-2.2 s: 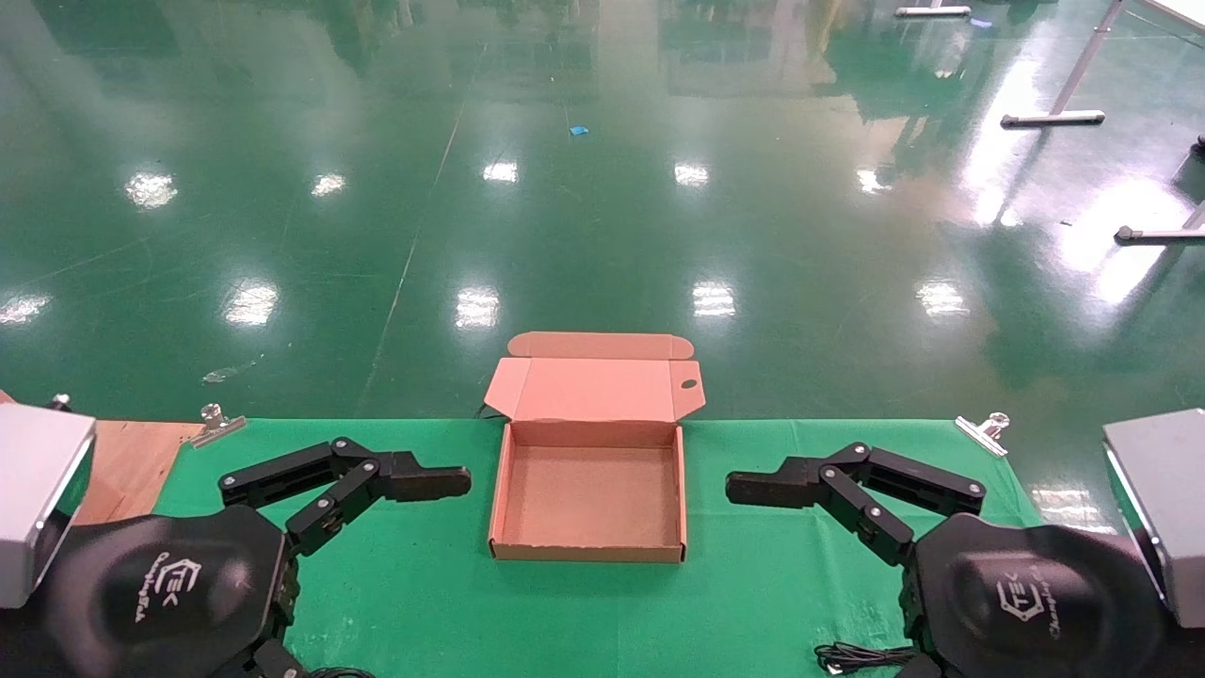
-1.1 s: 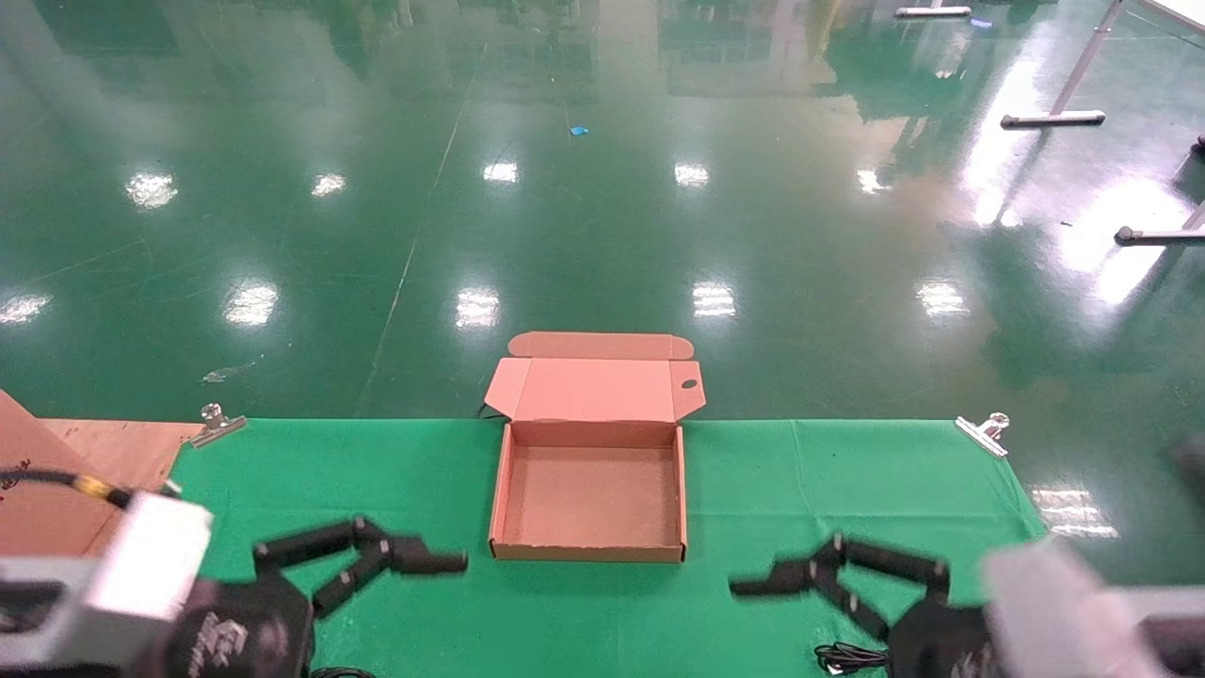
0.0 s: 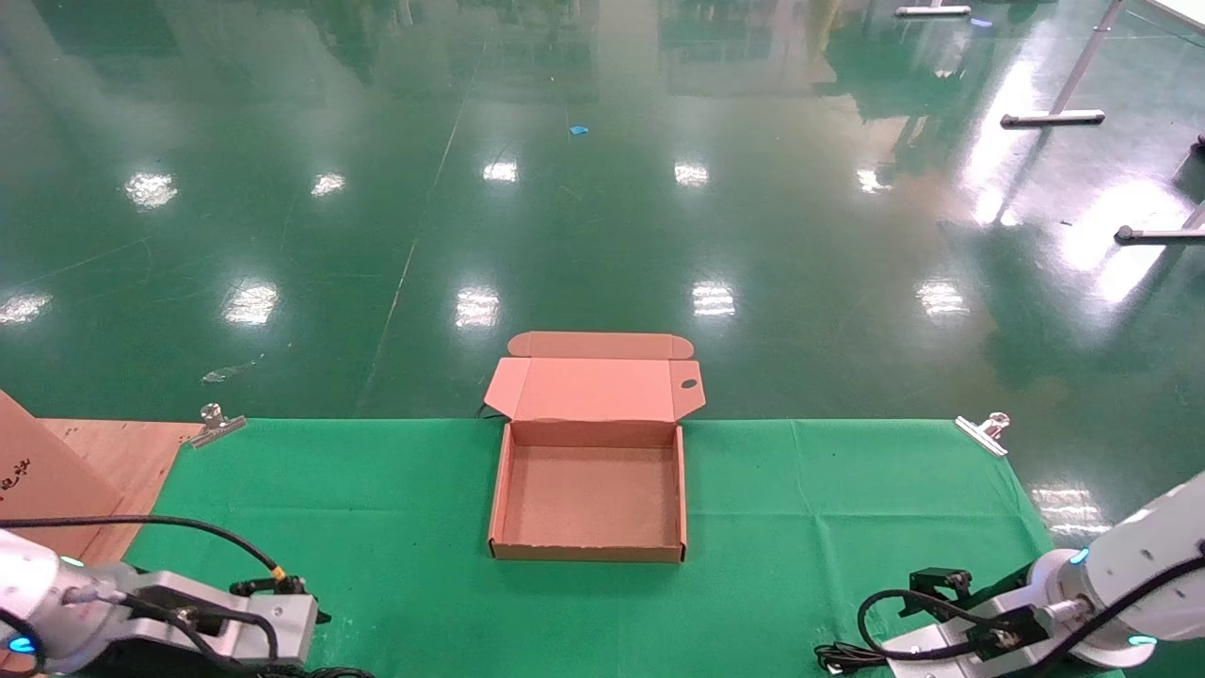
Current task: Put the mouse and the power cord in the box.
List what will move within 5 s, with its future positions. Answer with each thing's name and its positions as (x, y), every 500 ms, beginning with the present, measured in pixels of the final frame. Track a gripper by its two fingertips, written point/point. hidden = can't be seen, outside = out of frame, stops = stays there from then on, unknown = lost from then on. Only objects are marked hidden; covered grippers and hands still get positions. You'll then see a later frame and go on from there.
black wired mouse: hidden (1043, 659) (1043, 659) (1043, 659) (1036, 655) (1002, 635) (968, 615) (889, 550) (781, 456) (732, 415) (773, 455)
black bundled power cord: (324, 676) (324, 676) (324, 676) (324, 676) (326, 671) (338, 643) (349, 616) (399, 542) (475, 439) (542, 388) (597, 418)
robot's left gripper: outside/(332, 640) outside/(341, 655) outside/(346, 643) outside/(347, 647) outside/(346, 662) outside (343, 651)/(350, 632) (393, 500)/(400, 482) (478, 384)/(484, 366) (532, 338)/(533, 322) (592, 406)/(592, 391)
robot's right gripper: outside/(915, 649) outside/(889, 637) outside/(871, 618) outside/(880, 626) outside/(886, 643) outside/(896, 665) (889, 622)/(886, 615) (799, 458)/(797, 454) (686, 364)/(685, 360) (687, 355)/(686, 351) (723, 390)/(721, 386)

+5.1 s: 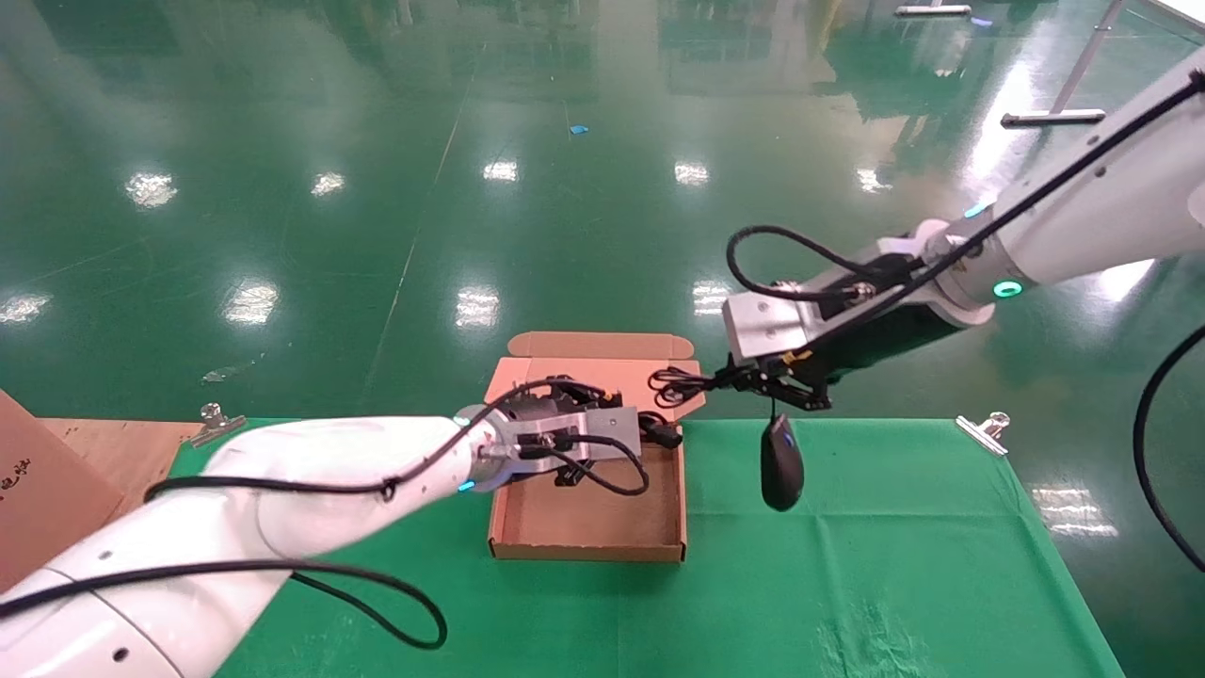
black wired mouse: (781, 463) (762, 459) (751, 462) (708, 453) (636, 446) (616, 455) (622, 464) (629, 473) stops
black bundled power cord: (608, 424) (601, 456) (595, 494) (593, 519) stops
robot's left gripper: (596, 426)/(596, 412) (596, 475)/(596, 461) (597, 477)/(597, 458) (567, 452)/(561, 413) (416, 471)/(395, 407) (342, 509)/(314, 436) (339, 510)/(310, 436) (341, 510)/(312, 436) (383, 521)/(354, 444) (436, 538)/(409, 452) (469, 568)/(447, 462)
robot's right gripper: (728, 398)/(727, 394) (742, 419)/(741, 415) (729, 427)/(728, 423) (685, 417)/(684, 413) (614, 417)/(612, 413) (577, 445)/(576, 441) (612, 481)/(611, 477) (615, 488)/(611, 476) (607, 557)/(603, 515) (588, 616)/(600, 539) (602, 626)/(625, 527)

